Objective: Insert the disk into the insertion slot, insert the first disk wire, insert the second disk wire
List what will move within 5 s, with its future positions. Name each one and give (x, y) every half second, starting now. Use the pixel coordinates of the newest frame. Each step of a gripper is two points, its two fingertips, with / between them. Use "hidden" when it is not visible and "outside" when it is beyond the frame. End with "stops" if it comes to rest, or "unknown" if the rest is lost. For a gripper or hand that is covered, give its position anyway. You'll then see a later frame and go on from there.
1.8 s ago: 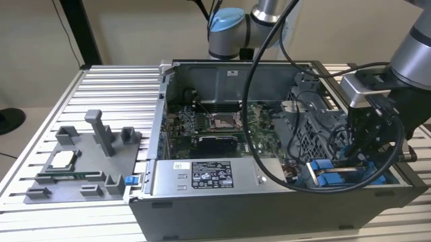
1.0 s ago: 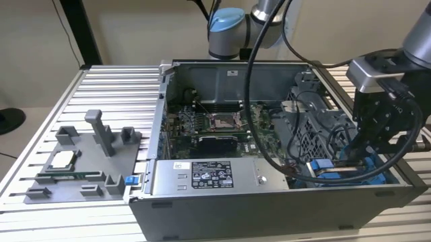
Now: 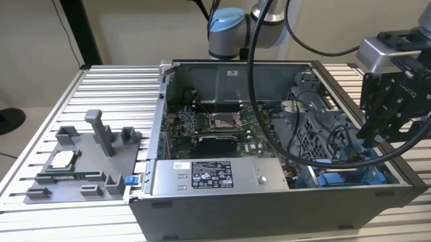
gripper: (364, 141)/(364, 141) (365, 140)/(365, 140) (373, 140)/(373, 140) (378, 140)/(378, 140) (384, 140)/(384, 140) (381, 141)/(381, 141) (378, 141)/(378, 141) (374, 138)/(374, 138) (365, 115)/(396, 153) stops

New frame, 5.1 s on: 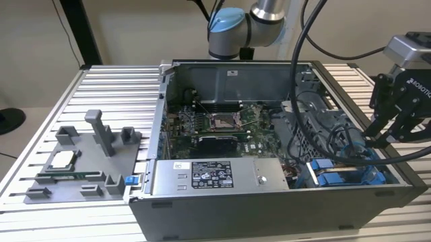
blue disk cable with black connector: (355, 148) (355, 148) (355, 148) (355, 148) (356, 148) (353, 147) (350, 147) (348, 146) (345, 146) stops
gripper: (363, 118)/(394, 156) (372, 141)/(372, 141) (371, 142)/(371, 142) (371, 142)/(371, 142) (371, 141)/(371, 141) (373, 136)/(373, 136) (366, 134)/(366, 134) (356, 135)/(356, 135) (349, 138)/(349, 138) stops

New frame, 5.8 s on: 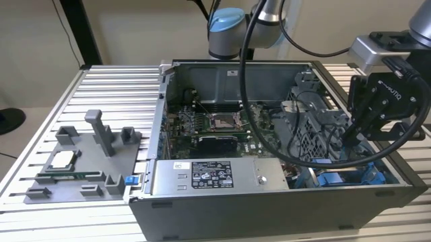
blue disk cable with black connector: (343, 148) (343, 149) (342, 150) (341, 151) (341, 151) (340, 152) (339, 152) stops
gripper: (348, 141)/(348, 141) (347, 142)/(347, 142) (346, 143)/(346, 143) (345, 144)/(345, 144) (345, 145)/(345, 145) (344, 146)/(344, 146) (343, 147)/(343, 147) (343, 148)/(343, 148) stops

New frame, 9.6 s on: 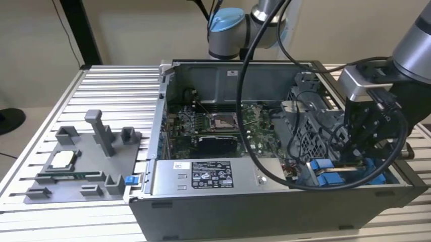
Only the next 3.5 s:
gripper: (346, 155)/(346, 155) (346, 156)/(346, 156) (345, 157)/(345, 157) (343, 159)/(343, 159) (336, 136)/(360, 176) (342, 127)/(367, 168) (347, 118)/(375, 160) (353, 110)/(383, 151)

